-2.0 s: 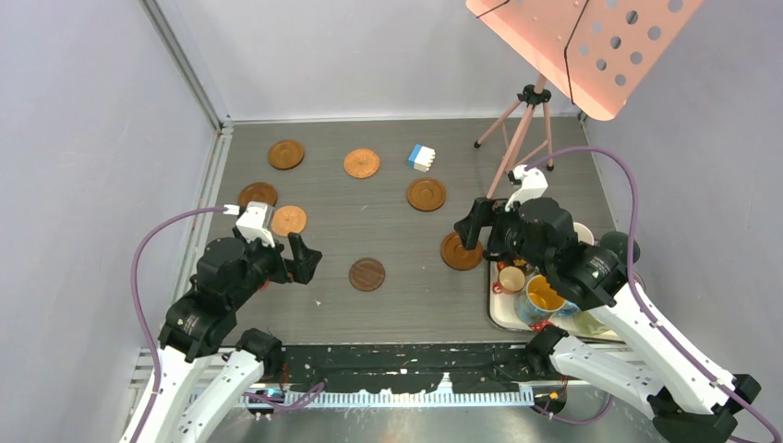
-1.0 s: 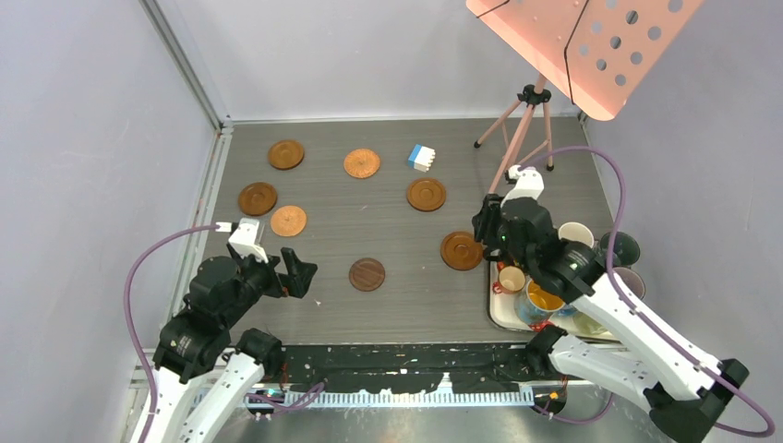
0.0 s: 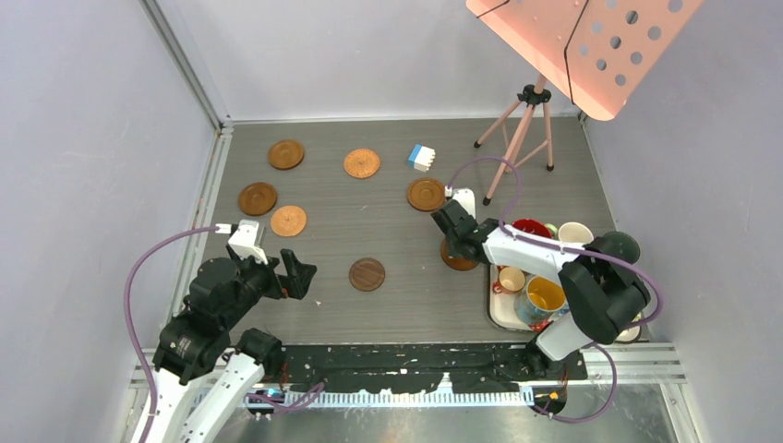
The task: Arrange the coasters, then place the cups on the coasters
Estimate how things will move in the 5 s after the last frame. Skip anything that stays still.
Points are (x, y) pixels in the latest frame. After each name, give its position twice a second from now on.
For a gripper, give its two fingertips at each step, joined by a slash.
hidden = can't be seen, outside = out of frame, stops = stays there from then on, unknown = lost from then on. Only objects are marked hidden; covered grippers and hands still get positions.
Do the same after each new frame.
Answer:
brown wooden coaster: (461, 251) (458, 253) (444, 265) (427, 284) (422, 291) stops
dark walnut coaster: (367, 274) (367, 274) (367, 274) (367, 274) (367, 274) (367, 274) (367, 274) (378, 267) (409, 249) (421, 244) (423, 244)
robot's right gripper: (460, 247)/(461, 247) (458, 249)/(459, 249) (441, 263)/(442, 263) (419, 289)/(420, 289) (410, 283)/(410, 283) (374, 262)/(374, 262) (373, 266)/(374, 266) (384, 257)/(384, 257) (419, 245)/(420, 245) (433, 244)/(434, 244) (430, 234)/(431, 234)

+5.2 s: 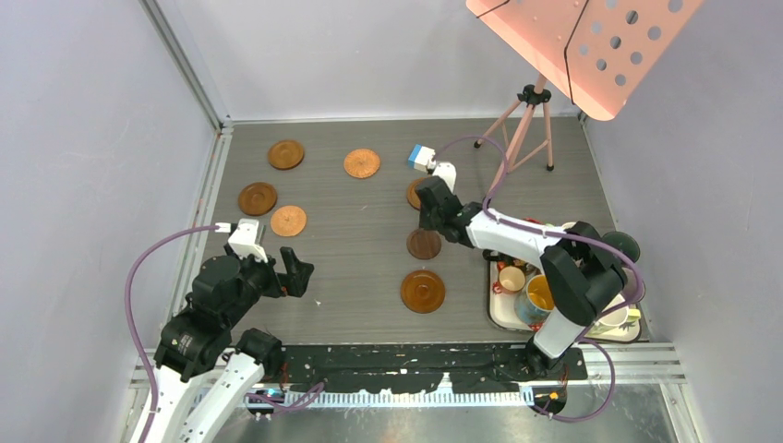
dark walnut coaster: (423, 244) (423, 244) (423, 244) (423, 244) (423, 244) (423, 244) (423, 244) (423, 244) (423, 244) (417, 244) (405, 244)
brown wooden coaster: (426, 195) (426, 195) (425, 195) (413, 197) (391, 200) (384, 202) stops
robot's right gripper: (427, 216)/(428, 216) (426, 198)/(427, 198) (424, 197)/(424, 197) (413, 199)/(413, 199) (387, 201)/(388, 201) (378, 204)/(380, 204) (396, 203)/(420, 202) (416, 236)/(446, 233) (419, 247)/(448, 244) (411, 246)/(438, 243) (397, 246)/(422, 243)

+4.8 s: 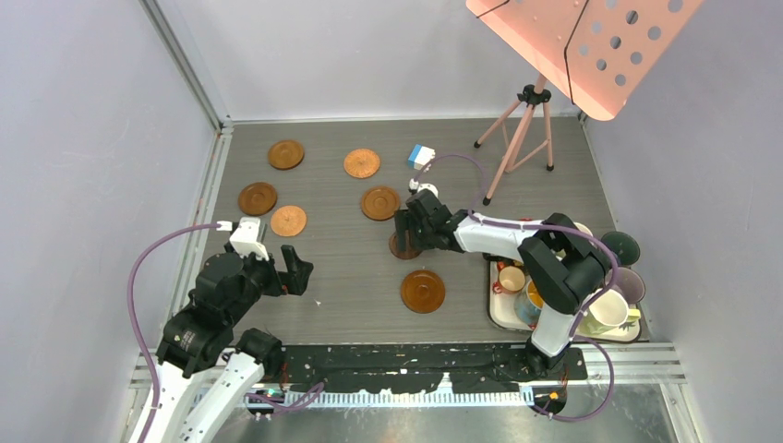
robot's left gripper: (274, 260)/(311, 263) (274, 260)/(311, 263) (275, 260)/(312, 261) (268, 259)/(306, 253) (264, 254)/(301, 242) (257, 243)/(286, 221) (248, 264)/(269, 234) (254, 278)/(270, 247) (260, 280)/(277, 249) (246, 273)/(261, 241) (247, 280)/(256, 248)
robot's right gripper: (399, 245)/(425, 242) (397, 246)/(422, 242) (397, 267)/(414, 262) (415, 290)/(428, 286) (423, 292)/(435, 287) (406, 279)/(418, 274) (405, 279)/(415, 274) (411, 280)/(422, 275) stops

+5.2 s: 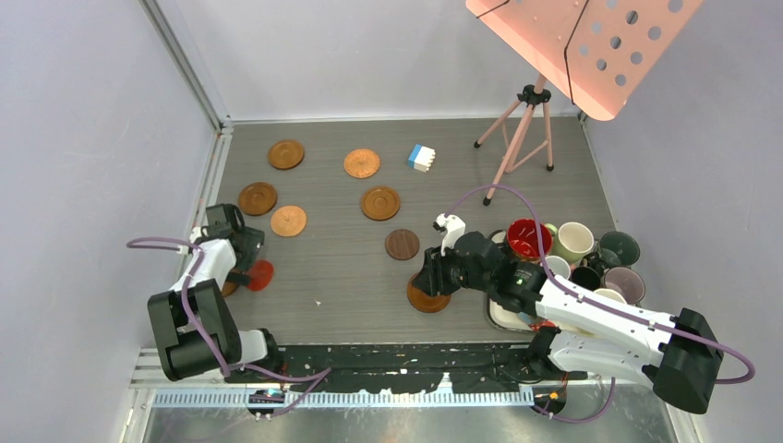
robot's left gripper: (249, 276)/(258, 245) (264, 264)/(272, 235) (240, 278)/(249, 248) (246, 280)/(252, 249) (260, 276)/(265, 246) (242, 292)/(249, 263) (246, 291)/(252, 263) (258, 286)/(266, 259) (256, 276)/(265, 249) (244, 254)/(246, 247) (250, 254)/(251, 251)

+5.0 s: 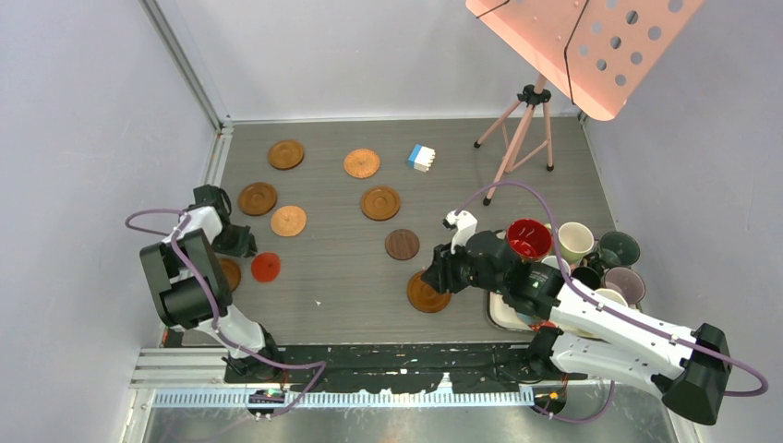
red coaster: (266, 267) (266, 267) (266, 267) (266, 267) (266, 267) (266, 267) (266, 267) (271, 268) (283, 269) (299, 274) (315, 279)
robot's left gripper: (251, 254)/(252, 251) (255, 260)/(256, 257) (270, 260)/(270, 258) (239, 260)/(240, 257) (245, 262)/(246, 259) (259, 265)/(259, 261) (241, 267)/(242, 259) (250, 261)/(250, 253) (264, 264)/(264, 254) (278, 266)/(279, 256) (296, 274)/(298, 265)

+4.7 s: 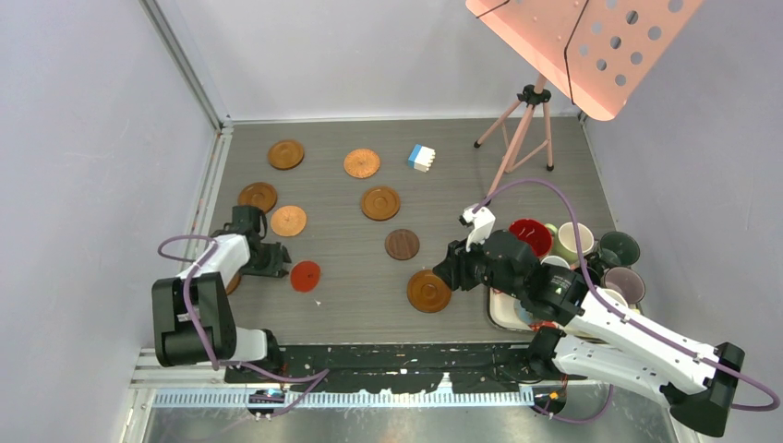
red coaster: (306, 277) (322, 280) (335, 283) (347, 286) (358, 290) (368, 292) stops
robot's left gripper: (286, 272)/(287, 263) (303, 275)/(306, 266) (317, 274)/(322, 267) (332, 282)/(337, 276) (349, 284)/(355, 278) (341, 276)/(348, 268) (263, 255)/(269, 239) (220, 277)/(220, 263) (221, 277)/(221, 265) (230, 269)/(230, 259) (239, 265)/(240, 255)

